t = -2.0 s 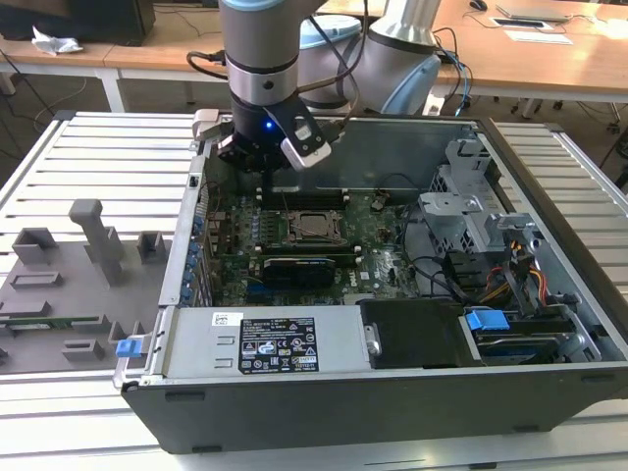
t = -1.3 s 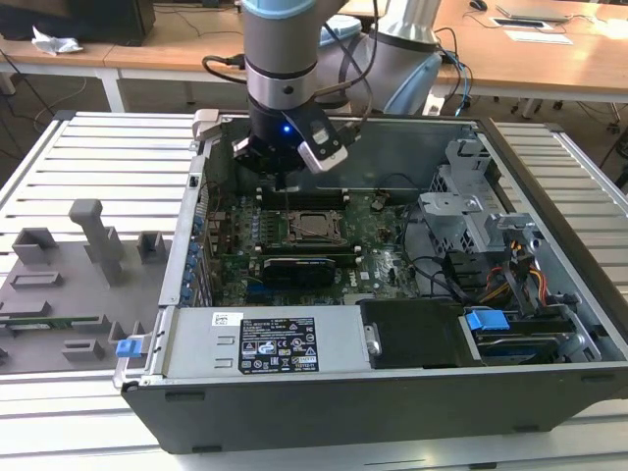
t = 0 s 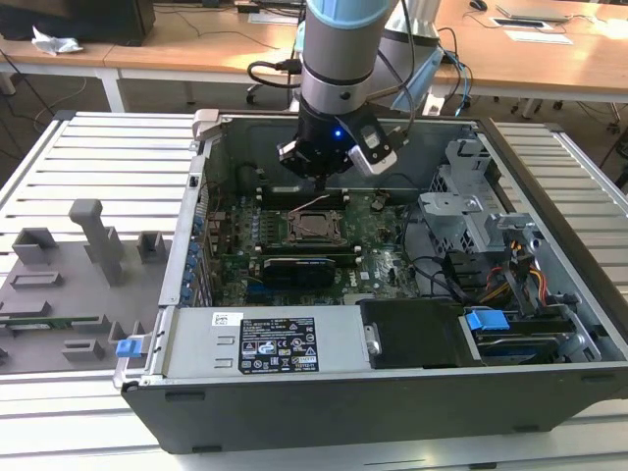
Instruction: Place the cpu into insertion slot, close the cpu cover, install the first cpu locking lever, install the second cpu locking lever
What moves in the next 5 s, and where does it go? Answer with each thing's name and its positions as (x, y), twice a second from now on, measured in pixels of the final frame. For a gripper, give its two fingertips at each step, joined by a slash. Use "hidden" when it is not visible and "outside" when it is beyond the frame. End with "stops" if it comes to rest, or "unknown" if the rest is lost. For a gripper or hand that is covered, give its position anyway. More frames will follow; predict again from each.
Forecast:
gripper: (319, 189)/(319, 189) (321, 190)/(321, 190) (322, 193)/(322, 193) (321, 196)/(321, 197) (320, 198)/(320, 199) (317, 201)/(317, 201) (319, 202)/(318, 202) stops

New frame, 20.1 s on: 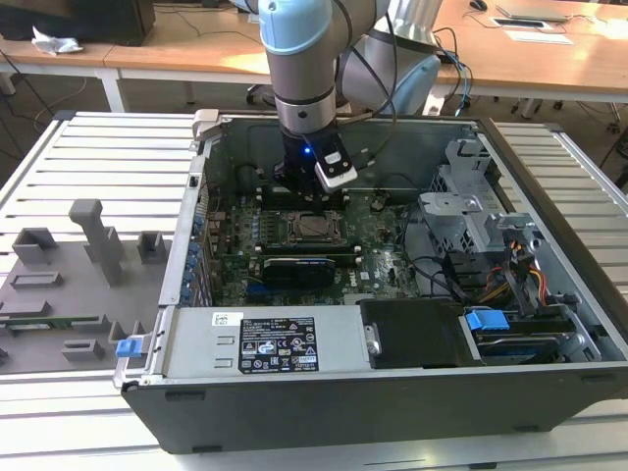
gripper: (320, 211)/(320, 211) (320, 211)/(320, 211) (321, 209)/(320, 209) (322, 212)/(321, 212) (323, 217)/(322, 217) (322, 217)/(322, 217) (315, 218)/(315, 218) (316, 223)/(316, 223) (317, 229)/(316, 229) (317, 224)/(317, 224) (318, 216)/(318, 216)

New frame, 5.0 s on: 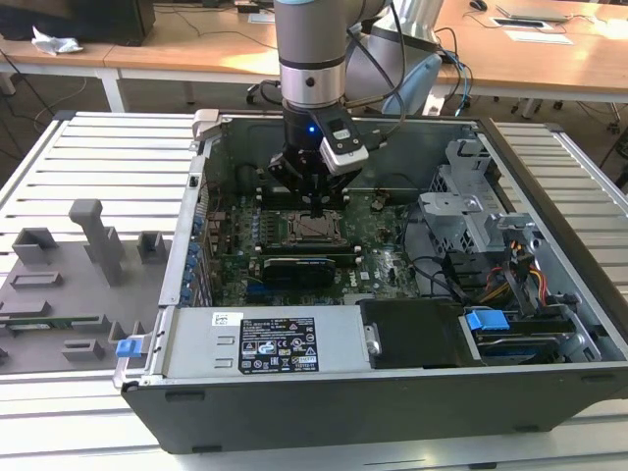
gripper: (318, 216)/(318, 216) (318, 216)/(318, 216) (318, 216)/(318, 216) (318, 216)/(318, 216) (320, 228)/(319, 228) (320, 233)/(320, 233) (316, 231)/(316, 231) (311, 232)/(311, 232) (308, 235)/(307, 235) (305, 238)/(305, 238) (302, 241)/(301, 241)

